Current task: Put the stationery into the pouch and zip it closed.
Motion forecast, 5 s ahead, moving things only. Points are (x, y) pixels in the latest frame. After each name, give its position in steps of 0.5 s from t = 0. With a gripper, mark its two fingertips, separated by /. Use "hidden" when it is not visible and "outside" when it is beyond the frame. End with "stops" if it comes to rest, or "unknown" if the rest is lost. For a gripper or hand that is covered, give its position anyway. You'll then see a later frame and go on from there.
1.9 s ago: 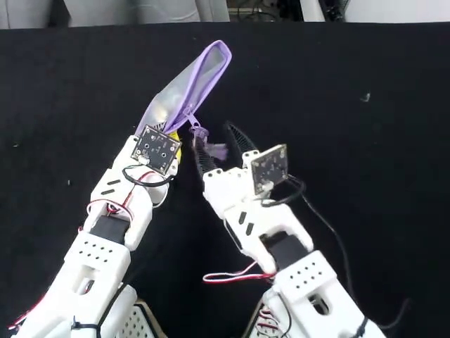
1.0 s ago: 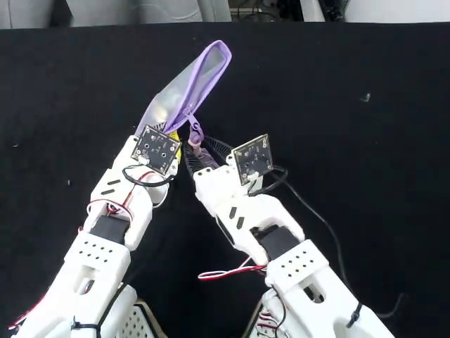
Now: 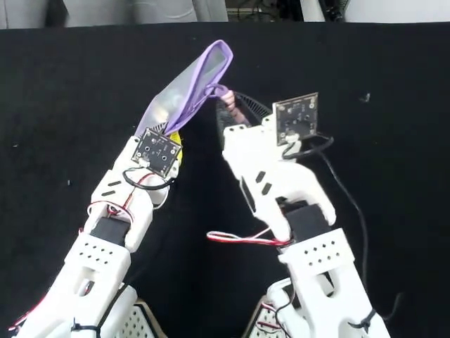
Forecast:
translucent pouch with purple zipper: (186, 93) (186, 91) (186, 90) (187, 87) (187, 85) (195, 81) (255, 68) (279, 92) stops
left gripper: (167, 123)/(174, 125) (169, 121)/(175, 123) (169, 119)/(176, 122) (170, 116)/(178, 120) (170, 115)/(178, 119) (170, 115)/(177, 119) (166, 124)/(173, 127) (163, 128)/(187, 138) (147, 139)/(165, 146) (131, 150)/(142, 153) (117, 161)/(122, 161)
right gripper: (219, 98)/(231, 92) (228, 82)/(239, 75) (237, 56)/(248, 49) (246, 34)/(257, 27) (249, 21)/(259, 15) (256, 13)/(265, 8) (309, 9)/(321, 5) (297, 17)/(323, 11) (313, 25)/(333, 21) (329, 34)/(343, 31) (342, 46)/(350, 45)

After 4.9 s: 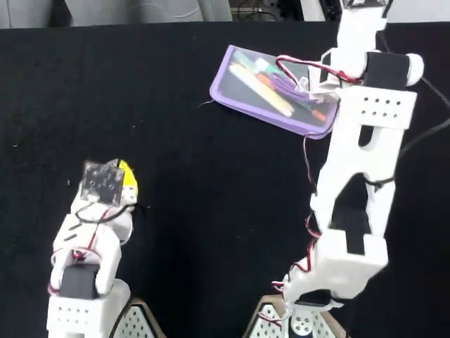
left gripper: (117, 159)/(122, 160) (112, 171)/(117, 171) (107, 182)/(112, 183) (103, 192)/(107, 192) stops
right gripper: (342, 41)/(352, 40) (336, 77)/(344, 76) (329, 113)/(336, 112) (321, 149)/(327, 149) (308, 184)/(314, 183) (296, 197)/(302, 196) (294, 199)/(300, 199) stops

